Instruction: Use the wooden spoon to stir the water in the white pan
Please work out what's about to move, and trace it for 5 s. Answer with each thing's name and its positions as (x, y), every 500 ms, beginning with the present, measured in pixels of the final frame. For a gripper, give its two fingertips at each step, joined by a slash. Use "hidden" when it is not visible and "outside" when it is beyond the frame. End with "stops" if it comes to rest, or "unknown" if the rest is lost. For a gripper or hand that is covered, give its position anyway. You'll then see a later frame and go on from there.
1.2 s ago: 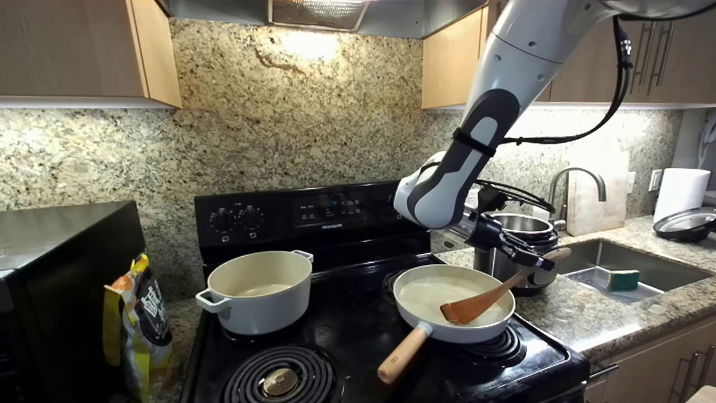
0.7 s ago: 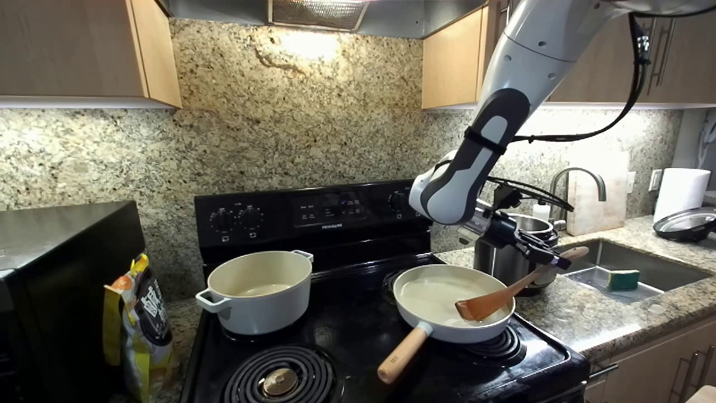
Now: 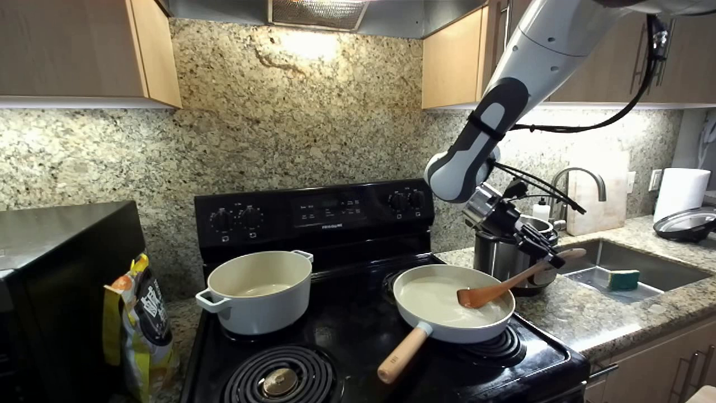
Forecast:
wooden spoon: (514, 285) (498, 273) (482, 276) (469, 281) (468, 287) (482, 291) (502, 289) (508, 285) (498, 278) (481, 278) (465, 284)
gripper: (562, 261)/(562, 266) (543, 252)/(542, 256) (526, 254)/(526, 258) (512, 260)/(512, 264) (510, 260)/(513, 264) (531, 263)/(534, 267) (554, 260)/(558, 264) (560, 261)/(561, 264) (543, 255)/(543, 258) (525, 257)/(524, 261) (508, 260)/(510, 264)

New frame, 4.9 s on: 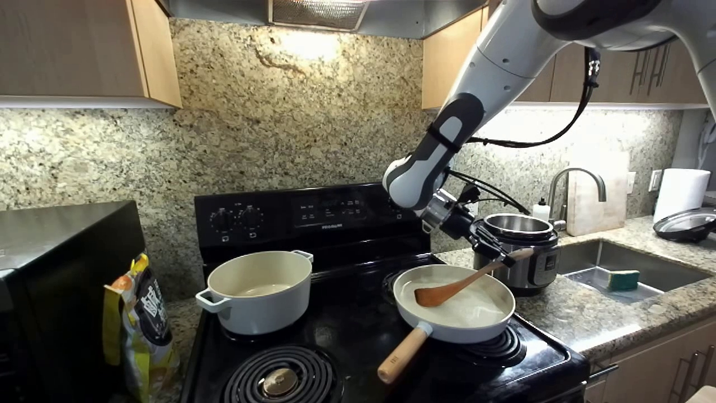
wooden spoon: (467, 282) (460, 288) (470, 296) (474, 294) (478, 293) (477, 292) (466, 293) (461, 293) (460, 295) stops
gripper: (512, 260)/(513, 264) (506, 262)/(509, 266) (519, 269)/(523, 272) (536, 275)/(540, 279) (531, 277)/(534, 282) (527, 282)/(529, 286) (524, 279)/(529, 287) (519, 276)/(526, 288) (497, 271)/(508, 287) (480, 261)/(494, 282) (475, 243)/(492, 266)

